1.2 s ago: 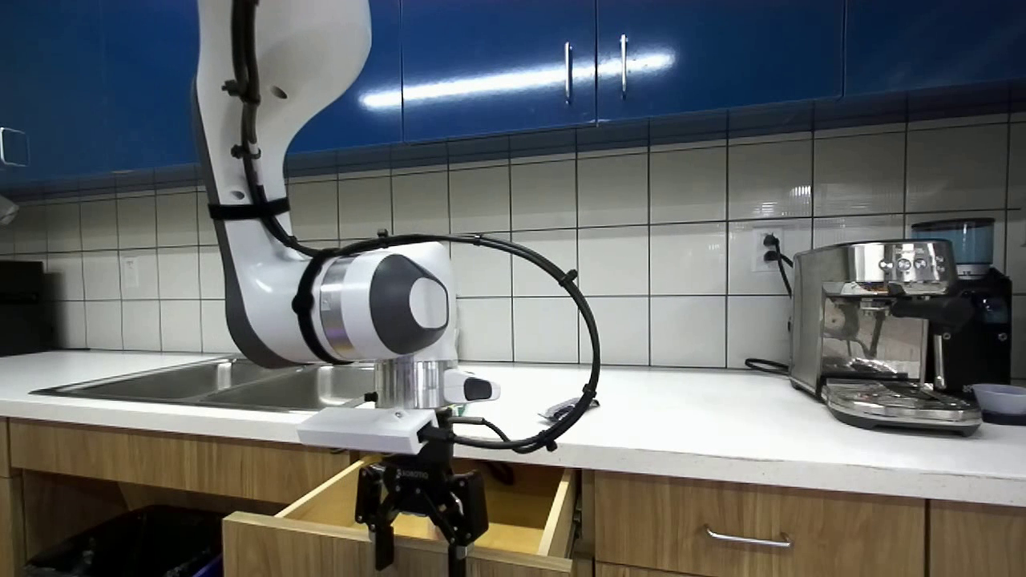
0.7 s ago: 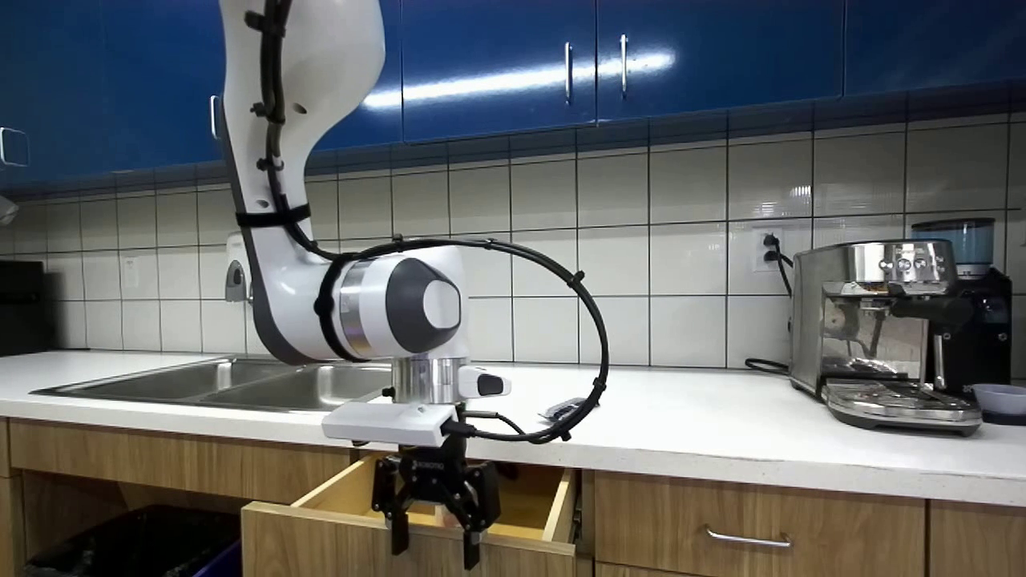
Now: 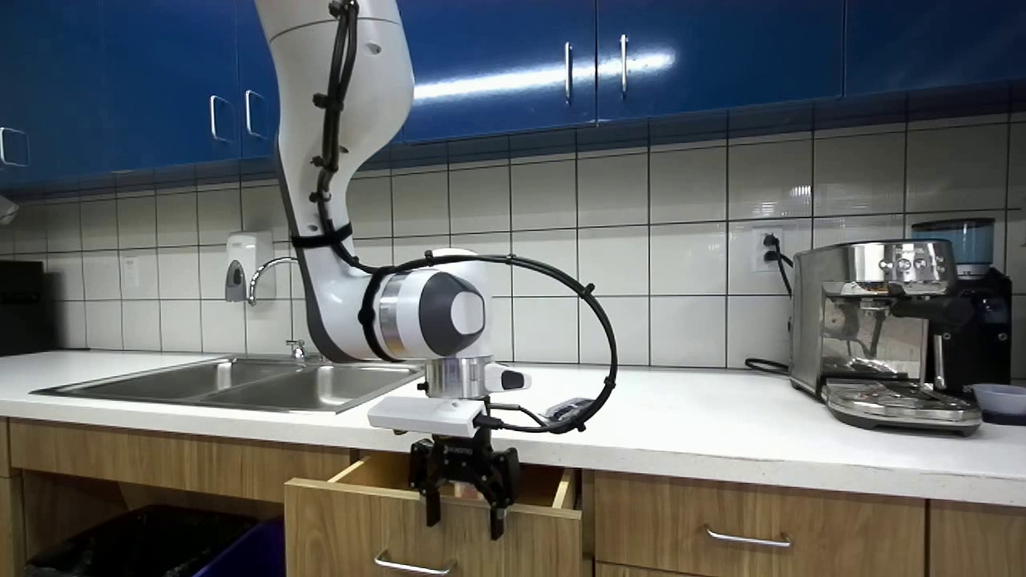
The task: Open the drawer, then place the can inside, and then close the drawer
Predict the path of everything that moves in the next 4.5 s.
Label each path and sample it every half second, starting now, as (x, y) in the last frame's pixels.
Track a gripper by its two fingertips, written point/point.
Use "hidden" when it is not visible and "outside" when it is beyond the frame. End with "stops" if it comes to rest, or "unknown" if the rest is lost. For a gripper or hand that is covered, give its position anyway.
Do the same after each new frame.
wooden drawer with metal handle: (439, 526) (449, 521) (457, 518) stops
gripper: (495, 536)/(435, 526) (505, 522)/(449, 512) (513, 507)/(460, 499) (514, 506)/(462, 498) (514, 505)/(461, 497) (490, 500)/(438, 491) (466, 488)/(412, 479) (452, 454)/(396, 446) (455, 416)/(400, 412) unknown

